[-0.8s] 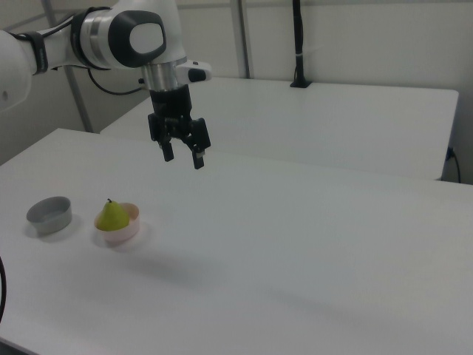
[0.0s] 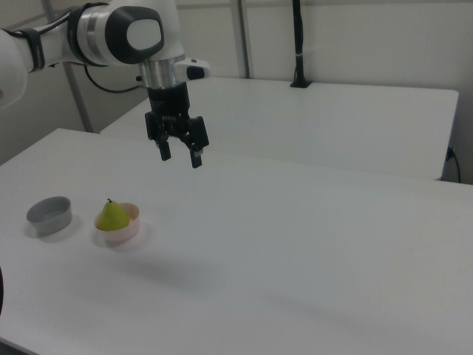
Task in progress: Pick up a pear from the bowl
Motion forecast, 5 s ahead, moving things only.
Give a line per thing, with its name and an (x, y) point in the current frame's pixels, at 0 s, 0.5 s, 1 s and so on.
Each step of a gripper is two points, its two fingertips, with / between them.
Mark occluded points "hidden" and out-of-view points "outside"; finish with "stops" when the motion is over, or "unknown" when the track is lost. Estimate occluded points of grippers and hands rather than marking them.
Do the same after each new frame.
green pear: (113, 217) (113, 217) (113, 217) (113, 217) (114, 218) (115, 218) (115, 217) (115, 210) (115, 204) (125, 191) (162, 195)
gripper: (197, 167)/(169, 161) (180, 161)/(151, 154) (142, 152)/(112, 148) (126, 169)/(96, 167) (129, 193)/(99, 191) (127, 214)/(99, 213) (126, 222)/(105, 221) (125, 221)/(105, 221) (122, 206)/(101, 206) (124, 186)/(102, 185) (177, 196)/(155, 194)

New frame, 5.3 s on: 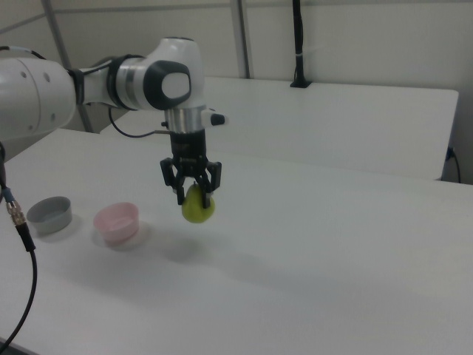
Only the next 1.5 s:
green pear: (198, 205) (204, 219) (209, 233) (211, 236)
gripper: (205, 207)/(183, 204) (216, 227)/(194, 225) (220, 233)/(192, 230) (223, 220)/(191, 218)

